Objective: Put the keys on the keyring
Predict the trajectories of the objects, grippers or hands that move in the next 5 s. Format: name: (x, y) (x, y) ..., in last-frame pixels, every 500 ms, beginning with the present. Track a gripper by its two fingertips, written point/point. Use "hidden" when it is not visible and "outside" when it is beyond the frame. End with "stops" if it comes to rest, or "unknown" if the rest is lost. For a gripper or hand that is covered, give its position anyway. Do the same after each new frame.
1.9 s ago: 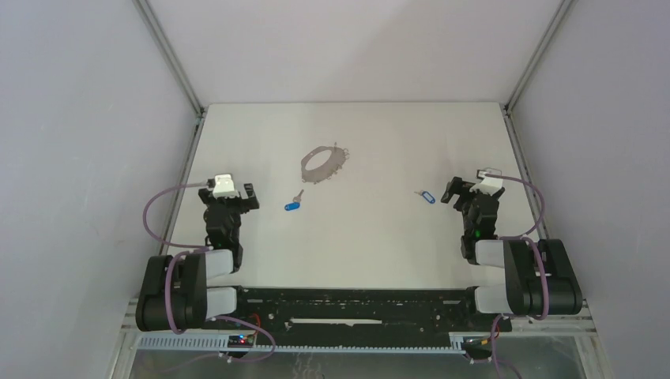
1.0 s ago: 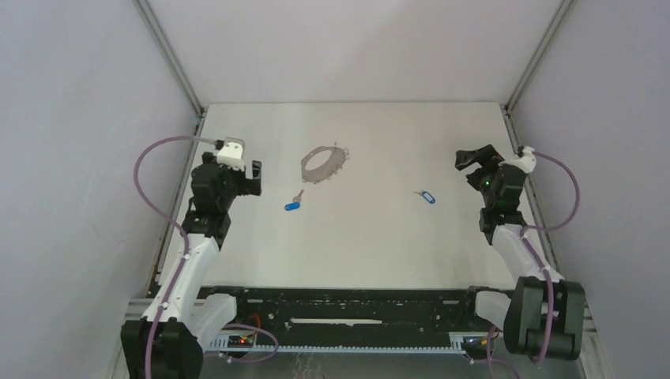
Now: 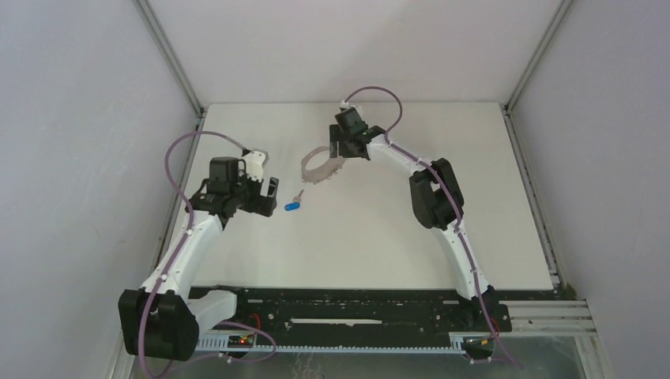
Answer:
metal keyring plate with small rings: (323, 163) (323, 163) (322, 163) (332, 167) (357, 196) (364, 210) (364, 210) (364, 210) (364, 210) (364, 210) (361, 223)
robot's left gripper: (249, 195)/(275, 204) (247, 198)/(274, 207) (245, 203)/(272, 213) (241, 207)/(269, 217) (252, 212)/(278, 227) (255, 212)/(279, 228) (254, 212)/(279, 229) (254, 211)/(278, 229) (253, 209)/(277, 228) stops
robot's right gripper: (337, 152)/(357, 152) (343, 155)/(358, 156) (348, 154)/(350, 154) (360, 172)/(360, 172) (371, 218)/(371, 218) (371, 226)/(380, 227) (353, 180)/(364, 178) (382, 220)/(397, 221) (388, 219)/(400, 222) (388, 219)/(393, 221) (388, 212)/(388, 212)

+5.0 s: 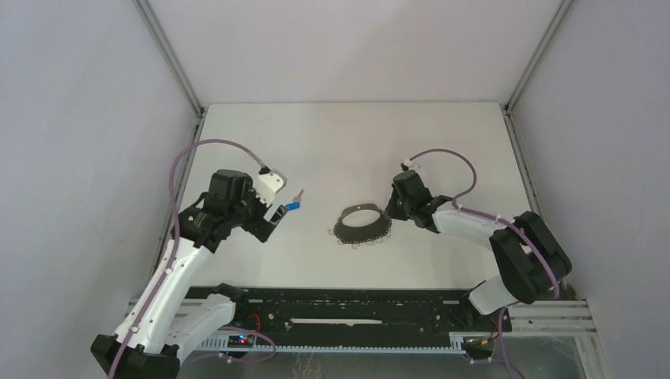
metal keyring plate with small rings: (361, 224) (346, 220) (355, 222) (351, 238) (334, 236) (339, 233) (341, 230) (337, 229) stops
robot's left gripper: (252, 204)/(275, 225) (281, 176)/(299, 206) (315, 179)/(325, 210) (329, 185)/(336, 210) (333, 200)/(336, 219) (334, 207)/(336, 216) (335, 212)/(336, 216) (335, 215)/(335, 215) (336, 216)/(336, 216) (331, 215)/(331, 215) (333, 209)/(333, 209)
robot's right gripper: (387, 210)/(387, 210) (359, 184)/(359, 184) (346, 203)/(346, 203) (341, 207)/(341, 207) (332, 206)/(332, 206) (330, 207)/(330, 207) (329, 206)/(329, 206) (329, 208)/(329, 208) (338, 218)/(336, 203) (356, 218)/(356, 199) (342, 220)/(343, 208)

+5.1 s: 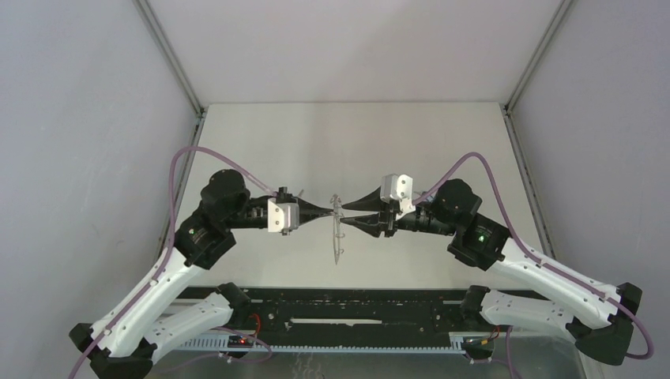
metal keyring plate with small rings: (337, 228) (336, 231) (337, 233) (339, 235) (338, 240) (334, 239) (339, 246) (334, 240) (335, 244) (337, 248) (342, 250)
robot's left gripper: (334, 213)/(334, 213) (335, 216)/(335, 216) (337, 215)/(337, 215) (336, 208)/(336, 223) (332, 217)/(332, 230) (333, 224)/(333, 229) (333, 231)/(332, 235) (334, 230)/(333, 234) (335, 234)/(335, 234) (337, 230)/(337, 230) (342, 232)/(342, 232)
robot's right gripper: (340, 219)/(342, 207) (338, 220)/(339, 211) (337, 216)/(337, 214) (338, 210)/(338, 210) (341, 217)/(341, 217) (334, 223)/(334, 223) (334, 226)/(334, 226) (332, 229)/(332, 229) (330, 230)/(331, 222) (368, 223)/(370, 210) (358, 245)/(357, 233)

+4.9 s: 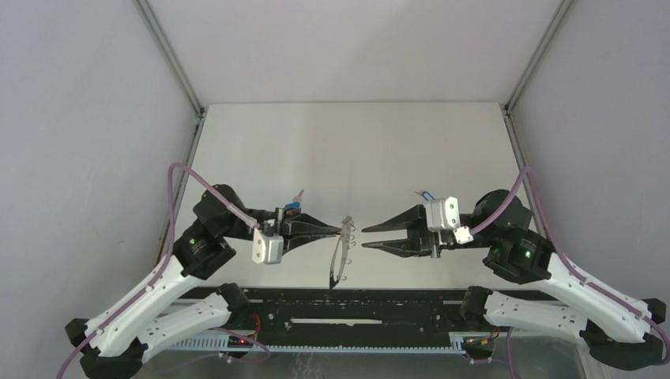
robot's right gripper: (361, 243)/(360, 231) (346, 234)/(347, 222) (346, 226)/(346, 226) (349, 222)/(349, 222) (348, 229)/(348, 229) (346, 234)/(346, 234) (378, 239)/(381, 218) (369, 241)/(369, 228) (363, 245)/(363, 231) (356, 237)/(357, 226) (351, 229)/(351, 229)

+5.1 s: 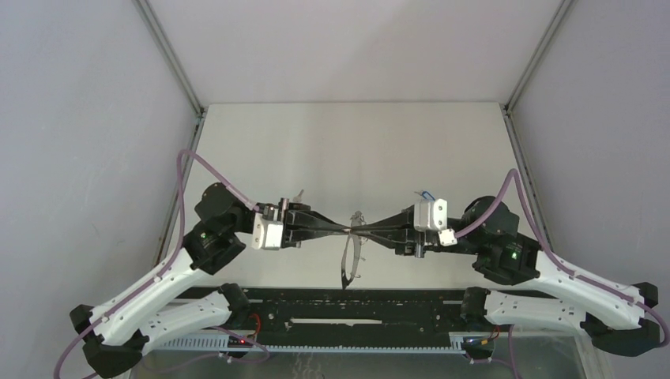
robot's left gripper: (350, 231)/(350, 231) (346, 228)/(345, 236) (346, 236)/(346, 238) (347, 238)/(346, 243) (346, 243)/(346, 243) (345, 249)/(345, 249) (349, 240)/(349, 240) (350, 233)/(350, 233) (350, 233)/(350, 233) (350, 233)/(350, 233) (350, 231)/(349, 240)
robot's right gripper: (350, 229)/(350, 229) (352, 225)/(352, 225) (353, 234)/(353, 234) (347, 239)/(347, 239) (341, 241)/(341, 241) (369, 238)/(370, 223) (359, 245)/(359, 233) (355, 240)/(355, 229) (351, 234)/(352, 225) (349, 231)/(349, 229) (348, 227)/(348, 227)

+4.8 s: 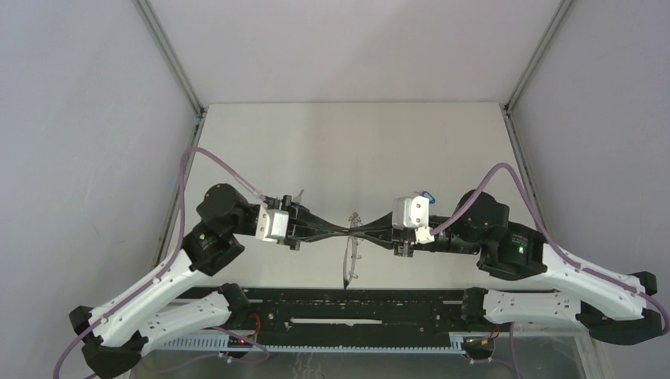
metal keyring plate with small rings: (351, 250) (348, 248) (351, 252) (347, 252) (344, 254) (346, 255) (349, 254) (349, 250) (347, 245) (332, 246) (328, 243)
robot's left gripper: (350, 233)/(350, 233) (347, 231)/(346, 243) (349, 235)/(348, 241) (349, 240)/(348, 244) (347, 243)/(347, 245) (348, 242)/(348, 243) (347, 243)/(347, 243) (350, 237)/(350, 237) (345, 231)/(345, 231) (330, 235)/(330, 235) (325, 234)/(325, 234)
robot's right gripper: (347, 229)/(347, 229) (355, 232)/(355, 232) (353, 231)/(353, 231) (351, 234)/(351, 234) (348, 237)/(348, 237) (346, 239)/(346, 239) (346, 238)/(346, 238) (371, 221)/(374, 205) (389, 178)/(406, 169) (412, 182)/(430, 184) (414, 185)/(426, 187)

